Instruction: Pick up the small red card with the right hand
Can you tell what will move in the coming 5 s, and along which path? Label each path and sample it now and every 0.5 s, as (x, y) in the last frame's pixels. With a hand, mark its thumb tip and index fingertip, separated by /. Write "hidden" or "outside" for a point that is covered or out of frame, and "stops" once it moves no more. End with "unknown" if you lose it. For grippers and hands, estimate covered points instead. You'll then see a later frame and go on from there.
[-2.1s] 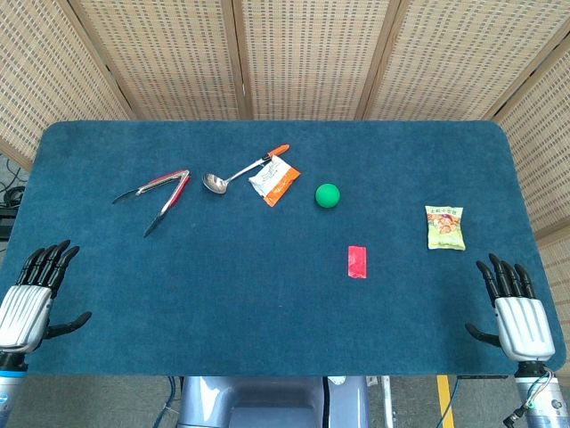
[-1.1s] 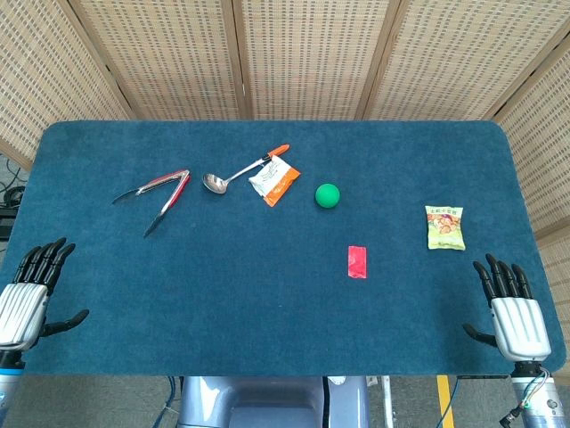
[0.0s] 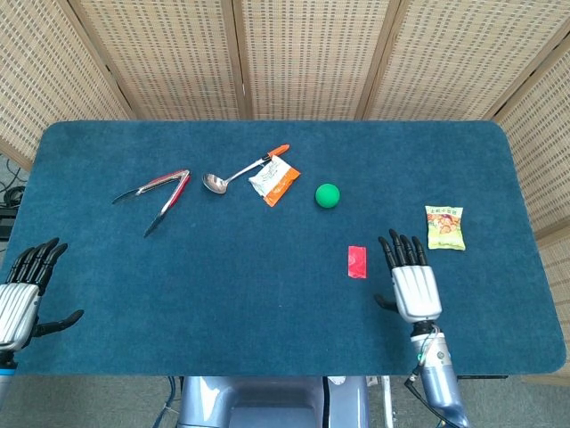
right robot hand: (376, 297)/(380, 238) (362, 293)/(362, 238) (360, 289)/(361, 235) (360, 284)/(362, 231) (360, 279)/(364, 229) (363, 273)/(370, 223) (364, 268)/(370, 218) (369, 271)/(374, 219) (370, 284)/(376, 230) (363, 285)/(370, 233) (361, 282)/(368, 232)

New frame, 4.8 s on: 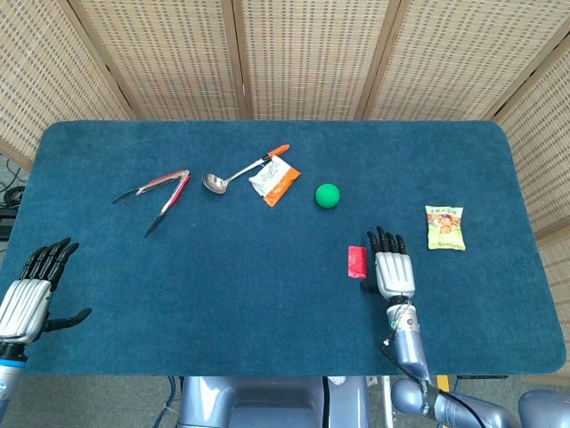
small red card: (357, 262) (357, 262) (357, 261) (357, 260) (357, 259) (357, 259) (357, 258) (358, 258) (358, 257) (357, 254) (370, 246)
right robot hand: (362, 284)/(369, 233) (360, 280)/(367, 231) (357, 277)/(364, 227) (356, 275)/(363, 249) (357, 272)/(362, 260) (357, 271)/(361, 261) (357, 271)/(360, 262) (358, 269)/(361, 264) (357, 266)/(359, 263) (352, 258)/(354, 254) (368, 249)/(370, 238)

